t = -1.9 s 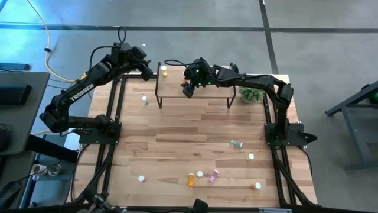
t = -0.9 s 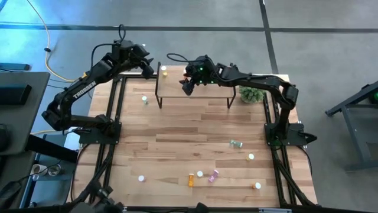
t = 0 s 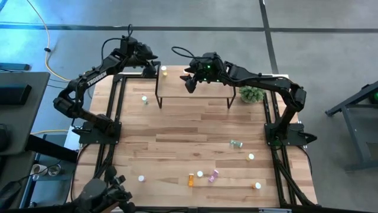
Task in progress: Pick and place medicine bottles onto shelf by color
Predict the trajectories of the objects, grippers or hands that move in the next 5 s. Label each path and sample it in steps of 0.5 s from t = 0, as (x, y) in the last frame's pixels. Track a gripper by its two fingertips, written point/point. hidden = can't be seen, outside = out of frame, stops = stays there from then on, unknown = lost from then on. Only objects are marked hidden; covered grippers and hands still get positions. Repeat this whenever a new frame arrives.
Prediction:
robot's left gripper: (158, 58)/(160, 63) (159, 59)/(161, 63) (161, 61)/(163, 66) (163, 63)/(165, 68) (161, 64)/(163, 68) (162, 66)/(164, 71) (160, 66)/(162, 71) (151, 60)/(154, 65) (154, 69)/(156, 74) (163, 86)/(164, 91) (166, 103)/(166, 108)
robot's right gripper: (180, 77)/(184, 71) (179, 78)/(184, 72) (179, 78)/(183, 72) (179, 78)/(183, 72) (179, 78)/(183, 72) (179, 78)/(183, 72) (179, 78)/(183, 72) (180, 79)/(185, 73) (190, 87)/(194, 81) (202, 114)/(203, 107) (207, 133)/(205, 125)

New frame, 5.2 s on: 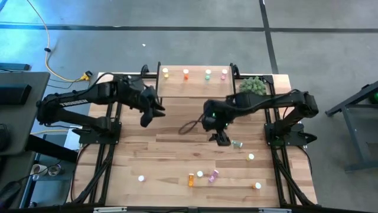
yellow medicine bottle: (200, 175) (200, 175) (200, 175) (200, 175) (200, 175) (200, 175) (200, 175) (200, 175) (199, 173) (197, 170) (191, 162)
robot's left gripper: (164, 111)/(165, 116) (163, 118)/(163, 124) (161, 124)/(160, 129) (166, 117)/(166, 122) (166, 115)/(166, 121) (166, 113)/(167, 119) (166, 113)/(167, 119) (166, 113)/(166, 119) (166, 113)/(166, 119) (163, 114)/(164, 120) (157, 120)/(157, 126)
robot's right gripper: (209, 141)/(207, 133) (208, 159)/(207, 151) (206, 168)/(207, 159) (209, 173)/(211, 164) (210, 173)/(211, 164) (207, 177)/(206, 168) (200, 178)/(200, 169) (199, 178)/(199, 169) (199, 177)/(198, 171) (198, 175)/(197, 172) (188, 168)/(189, 165)

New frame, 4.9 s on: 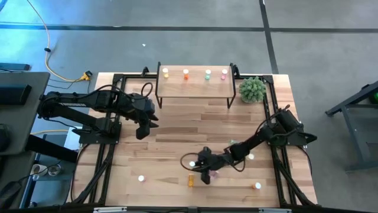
yellow medicine bottle: (193, 165) (182, 149) (174, 133) (174, 124) (178, 116) (178, 112) (177, 108) (176, 105) stops
robot's left gripper: (158, 121)/(158, 126) (154, 119)/(152, 128) (155, 116)/(154, 124) (160, 116)/(160, 124) (160, 104)/(161, 111) (164, 96)/(164, 104) (172, 98)/(172, 107) (176, 101)/(176, 109) (176, 100)/(176, 108) (175, 100)/(175, 105) (175, 100)/(175, 104)
robot's right gripper: (191, 170)/(192, 167) (180, 156)/(180, 153) (174, 138)/(175, 135) (173, 127)/(174, 125) (179, 122)/(180, 119) (181, 109)/(182, 106) (176, 110)/(177, 107) stops

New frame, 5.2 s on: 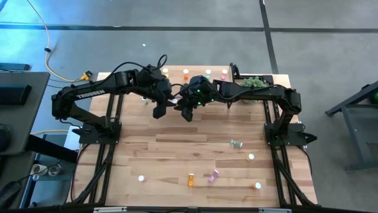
yellow medicine bottle: (175, 103) (173, 98) (167, 92) (162, 87) (163, 85) (164, 83) stops
robot's left gripper: (175, 100)/(175, 104) (174, 97)/(175, 102) (170, 90)/(171, 95) (162, 83)/(164, 87) (163, 79)/(165, 82) (164, 79)/(166, 83) (164, 79)/(166, 83) (164, 79)/(166, 83) (165, 79)/(167, 83) (164, 79)/(167, 84) (163, 71)/(167, 78)
robot's right gripper: (174, 109)/(175, 106) (176, 106)/(178, 100) (182, 95)/(184, 89) (185, 84)/(188, 78) (186, 81)/(189, 74) stops

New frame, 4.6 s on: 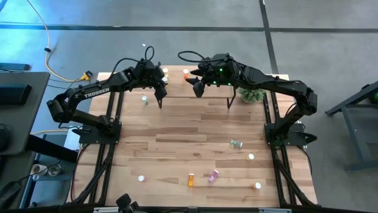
robot's left gripper: (164, 78)/(167, 84) (163, 70)/(167, 76) (159, 64)/(163, 71) (143, 64)/(148, 71) (143, 84)/(147, 90) (147, 97)/(149, 104) (149, 109)/(149, 116) (149, 113)/(148, 121) (149, 114)/(149, 122) (150, 114)/(149, 122) (152, 113)/(152, 121)
robot's right gripper: (186, 79)/(190, 73) (186, 79)/(190, 73) (187, 82)/(191, 75) (186, 89)/(190, 82) (187, 100)/(191, 93) (193, 116)/(197, 109) (199, 132)/(206, 128) (212, 143)/(220, 140) (227, 149)/(235, 145) (244, 169)/(251, 164) (230, 186)/(237, 183)

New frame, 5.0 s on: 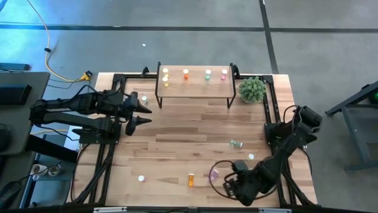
amber medicine bottle: (191, 180) (191, 180) hidden hidden hidden hidden hidden hidden hidden (166, 132) (162, 114)
robot's right gripper: (230, 186)/(237, 183) (197, 174)/(203, 171) (185, 179)/(191, 175) (186, 183)/(194, 180) (188, 182)/(195, 179) (191, 182)/(198, 180) (195, 182)/(198, 181) (184, 173)/(187, 171) (169, 153)/(171, 151) (164, 136)/(166, 133) (160, 116)/(162, 112)

